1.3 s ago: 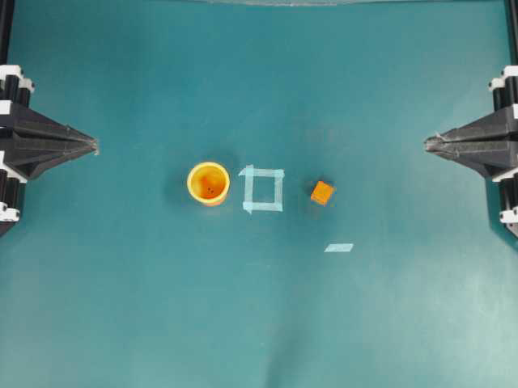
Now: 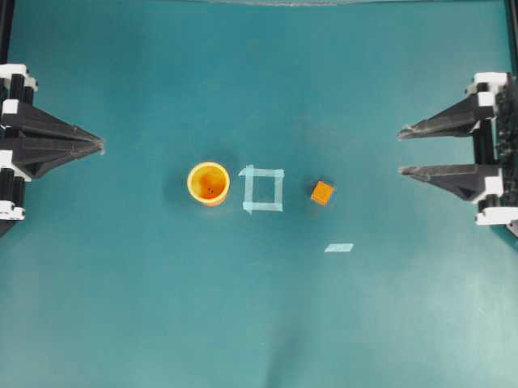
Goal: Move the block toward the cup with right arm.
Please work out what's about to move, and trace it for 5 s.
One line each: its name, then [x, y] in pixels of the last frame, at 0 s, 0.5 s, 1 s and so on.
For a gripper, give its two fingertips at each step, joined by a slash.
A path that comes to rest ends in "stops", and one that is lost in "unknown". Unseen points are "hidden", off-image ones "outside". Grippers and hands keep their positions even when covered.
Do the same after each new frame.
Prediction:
robot's right gripper: [407, 186]/[403, 125] [364, 192]/[362, 136] [331, 199]/[334, 150] [320, 199]/[328, 156] [313, 211]/[324, 170] [310, 214]/[322, 174] [310, 212]/[319, 170] [311, 212]/[319, 168] [316, 211]/[327, 170] [318, 215]/[329, 178] [315, 211]/[323, 177]

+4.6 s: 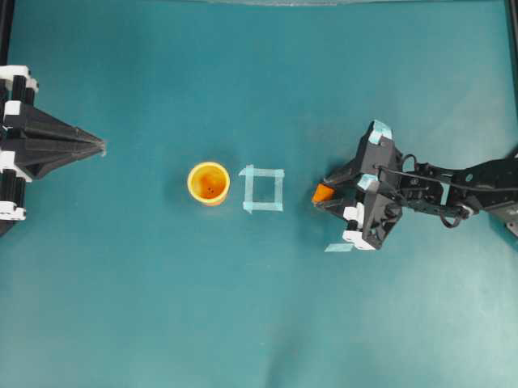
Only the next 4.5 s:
orange block: [323, 194] [317, 188] [316, 174] [297, 165] [253, 164] [221, 162] [198, 162] [193, 162] stops
robot's right gripper: [318, 214]/[328, 180] [315, 209]/[321, 174] [313, 194]/[317, 155] [296, 187]/[299, 146] [246, 186]/[249, 144] [212, 185]/[214, 143] [195, 185]/[197, 142] stops

